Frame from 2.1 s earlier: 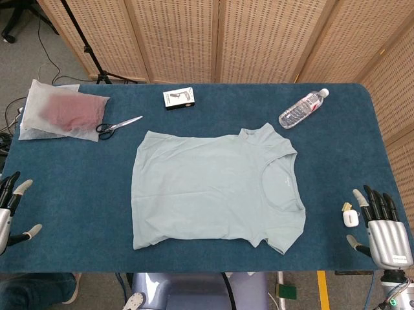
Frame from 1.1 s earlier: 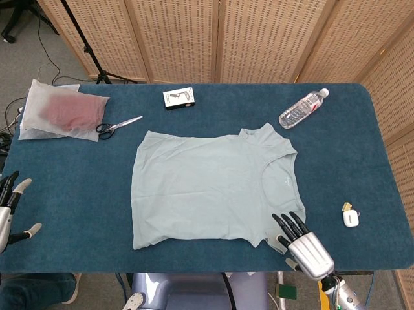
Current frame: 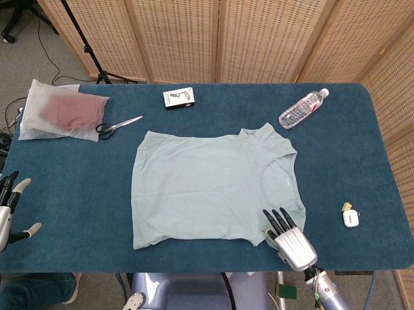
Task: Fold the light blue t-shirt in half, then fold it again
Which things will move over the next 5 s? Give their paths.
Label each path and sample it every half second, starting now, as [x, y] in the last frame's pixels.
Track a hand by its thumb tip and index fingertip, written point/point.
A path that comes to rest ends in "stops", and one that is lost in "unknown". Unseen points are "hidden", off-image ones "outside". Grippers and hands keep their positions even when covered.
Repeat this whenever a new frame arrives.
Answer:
left robot hand: [40, 224]/[30, 180] [41, 224]/[32, 180] [42, 224]/[32, 180] [42, 224]/[32, 180] [48, 226]/[42, 182] [73, 235]/[77, 194] [105, 250]/[116, 218] [121, 258]/[132, 237] [128, 256]/[138, 236] [133, 253]/[142, 236] [138, 251]/[146, 235]
right robot hand: [278, 253]/[268, 238] [282, 249]/[273, 236] [282, 248]/[273, 238] [279, 246]/[271, 240] [277, 244]/[271, 239] [278, 242]/[273, 237] [281, 239]/[277, 235] [282, 238]/[279, 234] [283, 236]/[281, 232] [285, 232]/[283, 229] [286, 232]/[283, 228]

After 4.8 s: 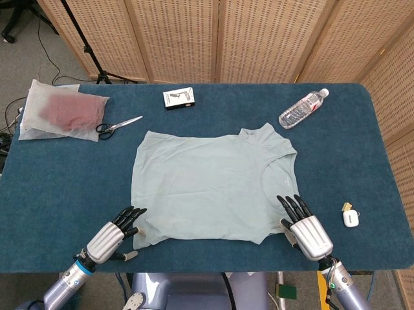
light blue t-shirt: [219, 187] [219, 187] [219, 187] [219, 187] [219, 187] [218, 188] [216, 192] [211, 205] [207, 218] [205, 231] [205, 238]
left robot hand: [137, 253]/[145, 236] [140, 248]/[148, 234] [138, 241]/[144, 235] [136, 242]/[138, 238] [136, 242]/[137, 238] [135, 243]/[136, 240] [126, 250]/[128, 247] [116, 262]/[118, 259] [107, 275]/[109, 272] [100, 288]/[103, 285] [98, 296]/[102, 293]
right robot hand: [285, 232]/[283, 229] [286, 232]/[283, 228] [286, 232]/[283, 228] [286, 232]/[283, 228] [287, 231]/[284, 227] [285, 234]/[283, 230] [279, 245]/[276, 241] [277, 266]/[273, 262] [276, 286]/[272, 281] [278, 303]/[274, 298] [281, 309]/[276, 306]

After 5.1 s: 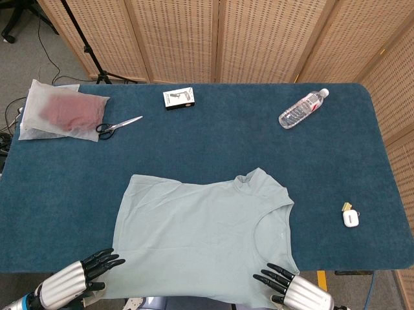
light blue t-shirt: [205, 240] [204, 231] [205, 224] [205, 217] [205, 213] [206, 209] [206, 208] stops
left robot hand: [98, 298]/[102, 294] [104, 268]/[107, 265] [112, 239]/[114, 235] [119, 216]/[121, 212] [123, 201]/[125, 197] [127, 190]/[127, 186] [131, 187]/[132, 183] [130, 185]/[131, 181] [130, 190]/[137, 156] [127, 190]/[135, 150] [126, 191]/[134, 150]
right robot hand: [281, 309]/[277, 307] [283, 273]/[278, 269] [273, 240]/[270, 237] [268, 213]/[265, 209] [267, 195]/[266, 191] [270, 184]/[268, 180] [271, 183]/[269, 179] [273, 180]/[271, 176] [274, 180]/[272, 176] [276, 182]/[270, 161] [281, 180]/[277, 140]

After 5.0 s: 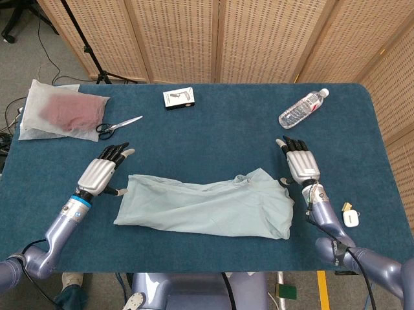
left robot hand: [126, 191]/[134, 150] [125, 190]/[133, 150] [125, 191]/[132, 150] [124, 192]/[132, 152] [127, 192]/[134, 153] [135, 186]/[141, 150] [140, 185]/[144, 159] [139, 186]/[142, 170] [138, 187]/[140, 173] [136, 186]/[136, 176] [131, 183]/[131, 175]
right robot hand: [281, 180]/[277, 140] [285, 167]/[285, 127] [290, 167]/[289, 125] [321, 193]/[323, 151] [340, 216]/[346, 175] stops

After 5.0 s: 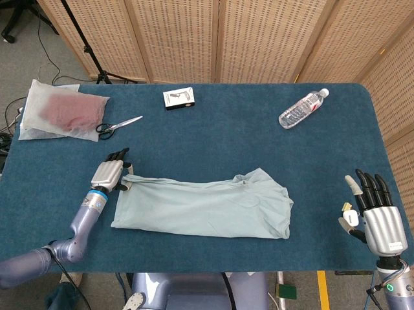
light blue t-shirt: [204, 205] [182, 198] [132, 184] [105, 177] [109, 177] [128, 178] [140, 179] stops
left robot hand: [131, 183]/[131, 175] [109, 174]/[109, 166] [59, 156]/[58, 147] [34, 150]/[30, 141] [53, 152]/[52, 143] [93, 159]/[95, 148] [127, 165]/[131, 155] [144, 166]/[148, 156] [155, 170]/[160, 161] [164, 177]/[177, 141] [145, 172]/[157, 138]

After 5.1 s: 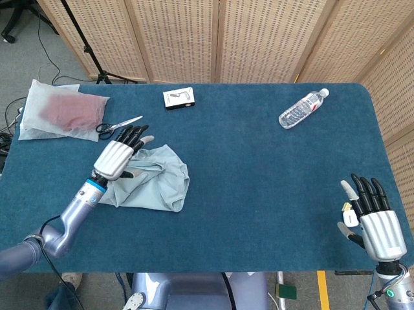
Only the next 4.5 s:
left robot hand: [142, 171]/[153, 138] [107, 174]/[114, 161] [109, 179]/[115, 166] [108, 179]/[112, 170] [110, 181]/[112, 174] [111, 181]/[113, 175] [111, 181]/[114, 176] [116, 187]/[119, 183] [127, 197]/[130, 194] [138, 204]/[142, 202]

